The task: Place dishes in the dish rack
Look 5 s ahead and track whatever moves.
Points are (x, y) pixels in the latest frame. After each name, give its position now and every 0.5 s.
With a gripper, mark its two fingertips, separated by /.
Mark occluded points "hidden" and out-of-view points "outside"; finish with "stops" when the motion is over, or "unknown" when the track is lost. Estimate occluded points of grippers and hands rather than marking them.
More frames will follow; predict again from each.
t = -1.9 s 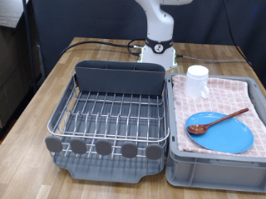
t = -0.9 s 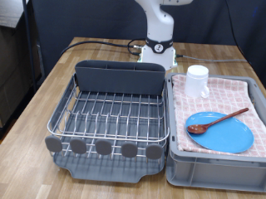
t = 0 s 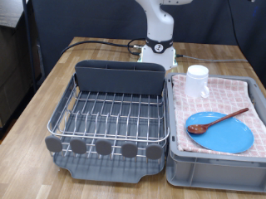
gripper: outside/(245, 1) (219, 2)/(253, 8) (229, 1)/(263, 8) (223, 25)/(256, 35) (220, 46)/(251, 58) (223, 58)/(254, 70) (225, 75)/(255, 87) (222, 93)/(250, 106) (218, 101)/(244, 115) (211, 108)/(236, 122) (211, 112)/(233, 124)

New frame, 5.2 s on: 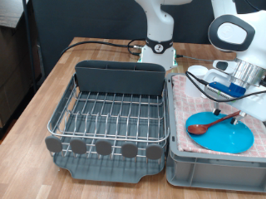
brown wooden spoon: (217, 122) (219, 122) (222, 123) (222, 123) (222, 123) (222, 123) (222, 123) (222, 123) (223, 124) (227, 123) (231, 109)
gripper: (214, 113)/(231, 123) (224, 118)/(225, 119) (230, 116)/(230, 116) (235, 104)/(235, 104) (231, 97)/(244, 103) (224, 99)/(250, 111) (217, 108)/(244, 121) (213, 115)/(239, 128) (219, 119)/(232, 126) (225, 121)/(228, 123) (231, 107)/(234, 109)

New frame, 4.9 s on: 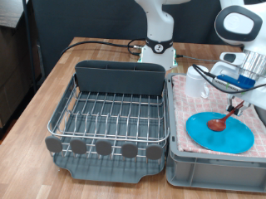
brown wooden spoon: (230, 114) (233, 93) (221, 78) (197, 59) (187, 48) (173, 47) (160, 46) (159, 44) (160, 45) (158, 49) (151, 53)
gripper: (229, 112)/(232, 113) (235, 90)/(239, 92) (224, 78)/(227, 80) (201, 59)/(202, 61) (190, 49)/(191, 51) (175, 47)/(176, 49) (163, 46)/(163, 47) (160, 44)/(160, 45) (163, 46)/(163, 47) (160, 48)/(160, 49) (154, 53)/(154, 54)

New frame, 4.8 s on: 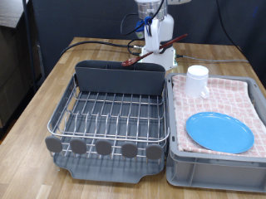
brown wooden spoon: (154, 51) (147, 56) (141, 60) (139, 66) (137, 69) stops
gripper: (157, 50)/(157, 52) (150, 56)/(150, 57) (142, 58)/(142, 60) (140, 56)/(138, 61) (139, 44)/(137, 56) (154, 32)/(156, 43) (172, 29)/(185, 39) (185, 34)/(204, 42) (201, 46)/(223, 56) (199, 77)/(222, 82) (196, 86)/(218, 90)

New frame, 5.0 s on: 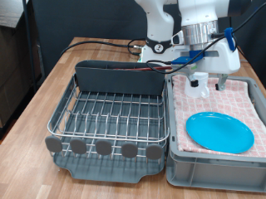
blue plate: (220, 133) (220, 133) (220, 133) (220, 133) (220, 133) (220, 133) (224, 133) (228, 133) (228, 132) (222, 126) (214, 117)
gripper: (196, 86)/(218, 90) (193, 91)/(214, 94) (190, 99)/(211, 102) (191, 105)/(213, 109) (191, 111)/(213, 114) (193, 113)/(215, 117) (196, 114)/(212, 117) (202, 115)/(204, 116) (201, 114)/(202, 115) (197, 104)/(198, 105) (191, 92)/(192, 93)

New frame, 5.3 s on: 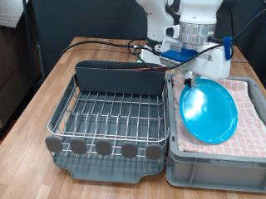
blue plate: (209, 111) (204, 92) (207, 72) (193, 66) (155, 60) (122, 57) (90, 54) (81, 57) (78, 63) (77, 77) (77, 85)
gripper: (189, 85)/(189, 86) (185, 66)/(185, 66) (191, 44)/(191, 44) (177, 39)/(178, 39) (136, 30)/(137, 30) (114, 28)/(114, 28) (75, 26)/(76, 27) (73, 27)/(74, 27) (72, 36)/(73, 36) (72, 50)/(73, 51) (73, 58)/(74, 59)

